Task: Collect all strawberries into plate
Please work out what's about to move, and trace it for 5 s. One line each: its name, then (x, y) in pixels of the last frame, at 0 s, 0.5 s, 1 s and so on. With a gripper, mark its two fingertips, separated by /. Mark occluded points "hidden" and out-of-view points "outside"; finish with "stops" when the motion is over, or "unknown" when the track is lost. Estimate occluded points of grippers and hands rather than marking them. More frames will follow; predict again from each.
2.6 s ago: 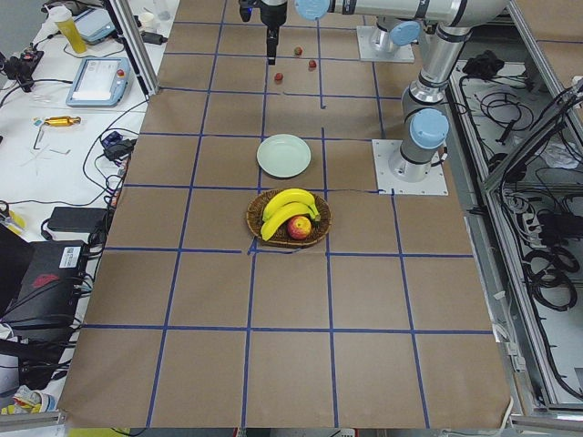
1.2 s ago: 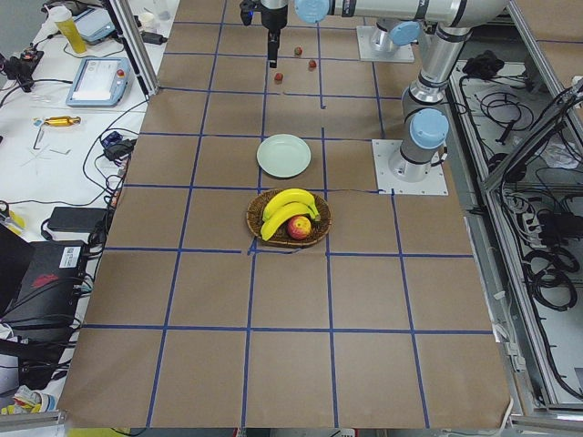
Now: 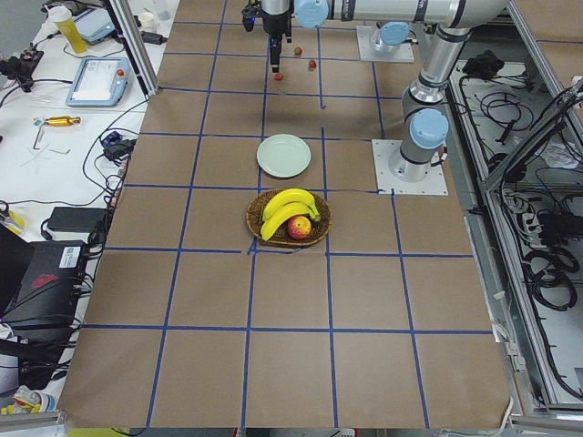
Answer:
red strawberry: (298, 51) (298, 51) (294, 49) (289, 46) (290, 66) (292, 87) (292, 97) stops
red strawberry: (279, 77) (279, 77) (279, 77) (279, 77) (279, 77) (279, 77) (279, 77) (279, 77) (278, 77) (276, 75) (281, 90)
robot's right gripper: (290, 43)/(290, 31) (298, 55)/(298, 44) (299, 55)/(299, 49) (286, 50)/(286, 46) (284, 74)/(285, 70) (293, 98)/(294, 93) (288, 96)/(292, 85) (275, 80)/(279, 68) (276, 82)/(279, 73) (274, 80)/(276, 76) (276, 95)/(278, 91)

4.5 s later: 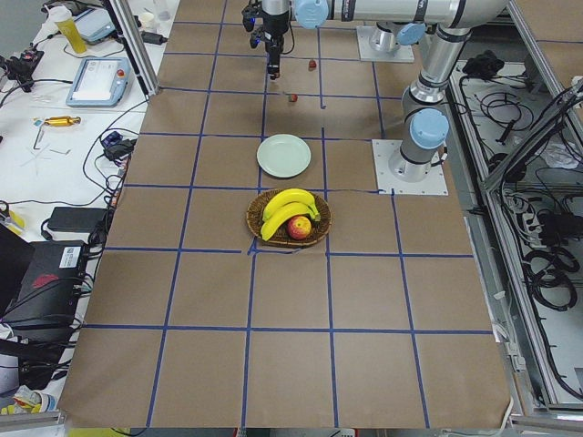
red strawberry: (276, 75) (281, 91) (286, 106) stops
red strawberry: (312, 64) (312, 64) (312, 64) (312, 64) (312, 64) (312, 64) (312, 63) (311, 62) (303, 72) (290, 90) (288, 101)
robot's right gripper: (274, 80)/(275, 76) (277, 97)/(279, 93) (282, 110)/(285, 102) (271, 78)/(277, 66) (300, 66)/(301, 52) (309, 71)/(309, 58) (311, 69)/(311, 64) (307, 68)/(307, 64) (287, 75)/(288, 71) (285, 96)/(287, 92) (283, 111)/(285, 107)

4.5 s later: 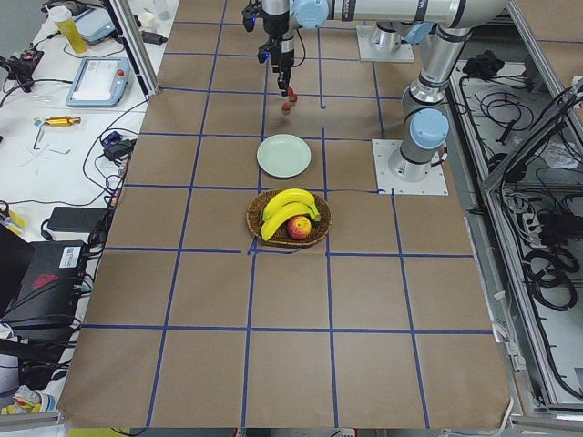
red strawberry: (289, 92) (288, 101) (287, 111) (286, 116) stops
robot's left gripper: (276, 73)/(278, 56) (276, 73)/(278, 56) (276, 73)/(278, 55) (277, 72)/(278, 55) (277, 73)/(278, 56) (278, 78)/(279, 60) (283, 106)/(282, 90) (289, 119)/(289, 105) (290, 122)/(290, 110) (288, 124)/(288, 114) (287, 123)/(287, 117)
robot's right gripper: (284, 97)/(286, 93) (284, 111)/(285, 107) (283, 93)/(287, 80) (283, 31)/(285, 18) (283, 0)/outside outside stops

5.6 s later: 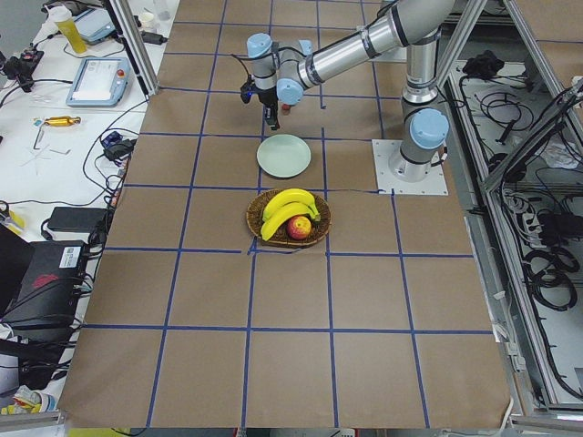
red strawberry: (286, 106) (286, 106) (286, 106) (286, 106) (286, 106) (284, 113) (279, 123) (287, 140) (302, 159) stops
red strawberry: (274, 124) (272, 133) (271, 142) stops
robot's left gripper: (275, 130)/(276, 125) (276, 146)/(278, 139) (275, 130)/(276, 115) (283, 113)/(282, 98) (286, 115)/(285, 101) (286, 113)/(286, 107) (279, 123)/(279, 118) (281, 144)/(282, 138) (284, 137)/(286, 122) (289, 107)/(287, 92) (293, 104)/(290, 89)

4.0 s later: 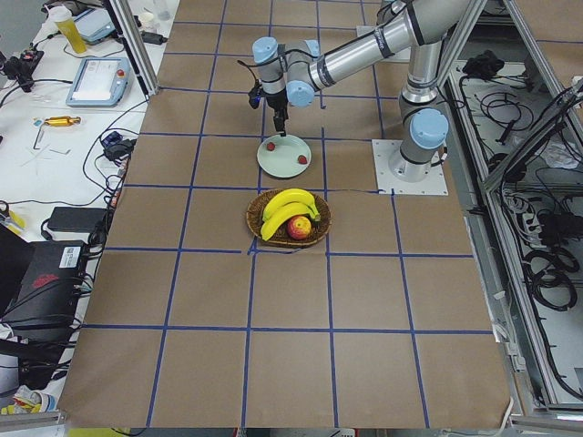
red strawberry: hidden hidden hidden (292, 97) (289, 118) (284, 139) (277, 154) (269, 160) stops
robot's left gripper: (284, 137)/(286, 122) (289, 107)/(287, 92) (293, 104)/(290, 89) (292, 103)/(291, 97) (283, 108)/(282, 103) (282, 139)/(283, 133) (276, 136)/(277, 119) (264, 88)/(267, 70) (270, 68)/(274, 51) (274, 67)/(277, 50) (277, 67)/(278, 49)

